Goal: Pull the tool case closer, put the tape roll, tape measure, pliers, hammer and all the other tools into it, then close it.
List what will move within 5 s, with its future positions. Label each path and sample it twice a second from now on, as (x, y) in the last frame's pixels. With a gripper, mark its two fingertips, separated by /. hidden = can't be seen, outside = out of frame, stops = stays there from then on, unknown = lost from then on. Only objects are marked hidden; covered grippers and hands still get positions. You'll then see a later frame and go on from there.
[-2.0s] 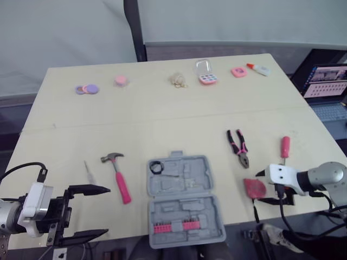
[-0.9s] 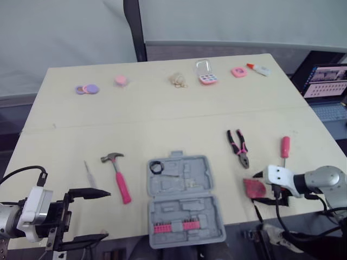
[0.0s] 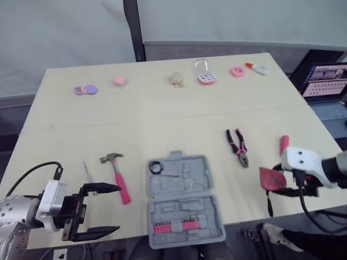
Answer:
pink tape measure: (272, 179) (237, 158) (213, 162) (199, 164) (194, 165) stops
left gripper: (122, 188)/(120, 227) (124, 186)/(123, 223) (119, 184)/(120, 218) (117, 184)/(120, 217) (117, 185)/(120, 217) (118, 186)/(122, 218) (121, 185)/(124, 217) (123, 184)/(126, 216) (123, 183)/(126, 215) (121, 182)/(124, 214) (119, 181)/(122, 214)
right gripper: (271, 169)/(271, 191) (236, 149)/(236, 168) (213, 155)/(214, 172) (199, 156)/(200, 172) (194, 157)/(195, 172) (194, 157)/(194, 173) (194, 155)/(194, 173) (194, 152)/(193, 173) (194, 154)/(192, 170) (193, 157)/(192, 167) (194, 158)/(192, 168)

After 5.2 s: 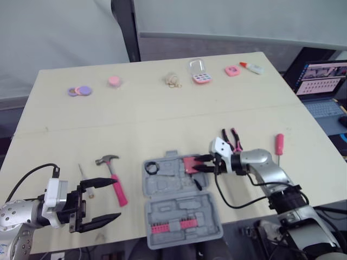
pink and black pliers: (234, 147) (235, 148) (235, 148) (240, 151) (241, 151) (241, 151) (241, 151) (240, 150) stops
left gripper: (118, 181)/(121, 213) (118, 182)/(122, 214) (118, 180)/(122, 211) (107, 193)/(118, 214) (104, 196)/(115, 218) (105, 195)/(117, 218) (107, 194)/(119, 218) (128, 180)/(135, 211) (132, 167)/(142, 193) stops
right gripper: (194, 159)/(192, 168) (195, 159)/(193, 169) (198, 157)/(197, 166) (238, 199)/(236, 209) (246, 217)/(246, 219) (250, 209)/(245, 220) (254, 200)/(245, 222) (266, 183)/(249, 199) (271, 157)/(247, 166) (252, 150)/(236, 162) (243, 146)/(232, 160)

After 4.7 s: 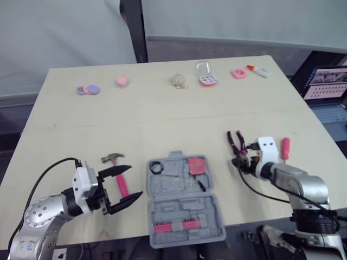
pink and black pliers: (239, 150) (238, 149) (239, 151) (240, 158) (229, 175) (207, 189) (187, 187) (178, 186) (173, 184) (168, 183) (168, 183)
left gripper: (132, 166)/(143, 191) (133, 166)/(144, 192) (133, 170)/(144, 196) (131, 175)/(140, 202) (124, 182)/(130, 211) (115, 190)/(120, 222) (110, 196)/(115, 230) (108, 198)/(114, 232) (107, 199)/(114, 232) (106, 199)/(115, 233) (109, 199)/(118, 233)
right gripper: (245, 147)/(232, 161) (242, 146)/(233, 159) (244, 149)/(239, 160) (248, 159)/(242, 170) (244, 178)/(240, 189) (225, 189)/(223, 200) (202, 182)/(201, 192) (192, 179)/(192, 189) (187, 177)/(186, 186) (182, 176)/(181, 184) (178, 172)/(176, 185)

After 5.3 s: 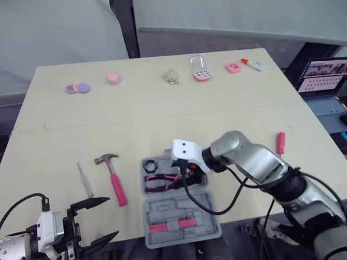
left gripper: (110, 198)/(119, 231) (112, 193)/(120, 225) (113, 193)/(121, 225) (114, 193)/(122, 225) (114, 193)/(123, 225) (115, 193)/(124, 224) (117, 192)/(126, 225) (118, 193)/(127, 225) (119, 195)/(127, 226) (121, 193)/(130, 225) (121, 196)/(129, 228)
right gripper: (171, 165)/(169, 187) (166, 176)/(166, 178) (168, 179)/(168, 181) (169, 181)/(169, 184) (169, 183)/(168, 187) (167, 185)/(167, 189) (166, 186)/(165, 191) (166, 187)/(165, 192) (168, 186)/(168, 190) (177, 185)/(177, 187) (187, 187)/(187, 190)

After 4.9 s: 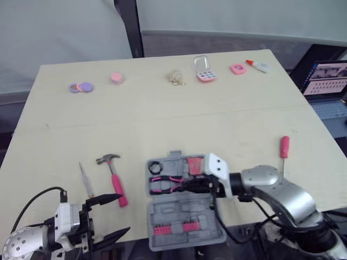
pink tape measure: (196, 166) (197, 165) (198, 165) (198, 165) (198, 165) (198, 165) (198, 165) (199, 164) (199, 162) (196, 157) (195, 152)
pink and black pliers: (173, 184) (174, 183) (175, 183) (175, 183) (175, 183) (175, 182) (176, 182) (176, 181) (176, 178) (175, 174) (173, 169)
grey tool case: (183, 200) (184, 199) (184, 198) (184, 198) (184, 198) (184, 198) (184, 198) (185, 197) (184, 193) (183, 187) (181, 182)
left gripper: (123, 195)/(130, 227) (114, 199)/(123, 230) (106, 204)/(115, 233) (117, 201)/(123, 219) (134, 196)/(135, 201) (145, 197)/(145, 198) (151, 196)/(151, 198) (154, 194)/(153, 196) (156, 191)/(155, 192) (155, 186)/(155, 188) (154, 181)/(153, 183)
right gripper: (181, 184)/(181, 187) (210, 199)/(210, 201) (239, 213)/(239, 215) (242, 207)/(242, 209) (238, 196)/(238, 198) (229, 193)/(229, 195) (219, 191)/(219, 193) (212, 190)/(212, 192) (210, 187)/(210, 188) (208, 180)/(208, 182) (206, 175)/(207, 177)

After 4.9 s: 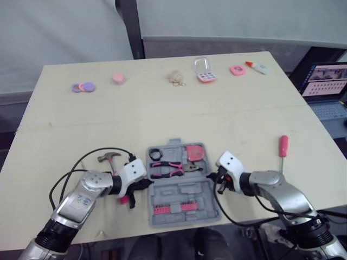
left gripper: (154, 181)/(153, 183) (154, 177)/(153, 179) (153, 175)/(153, 177) (153, 175)/(153, 176) (153, 174)/(153, 176) (148, 176)/(147, 177) (131, 185)/(134, 190) (109, 199)/(119, 211) (87, 213)/(103, 231) (79, 216)/(99, 230) (64, 203)/(87, 200)
right gripper: (206, 176)/(207, 178) (205, 173)/(206, 175) (205, 171)/(205, 172) (204, 169)/(205, 171) (204, 169)/(205, 171) (211, 171)/(211, 173) (221, 180)/(220, 187) (230, 192)/(227, 207) (240, 204)/(234, 227) (242, 199)/(236, 225) (247, 182)/(240, 211)

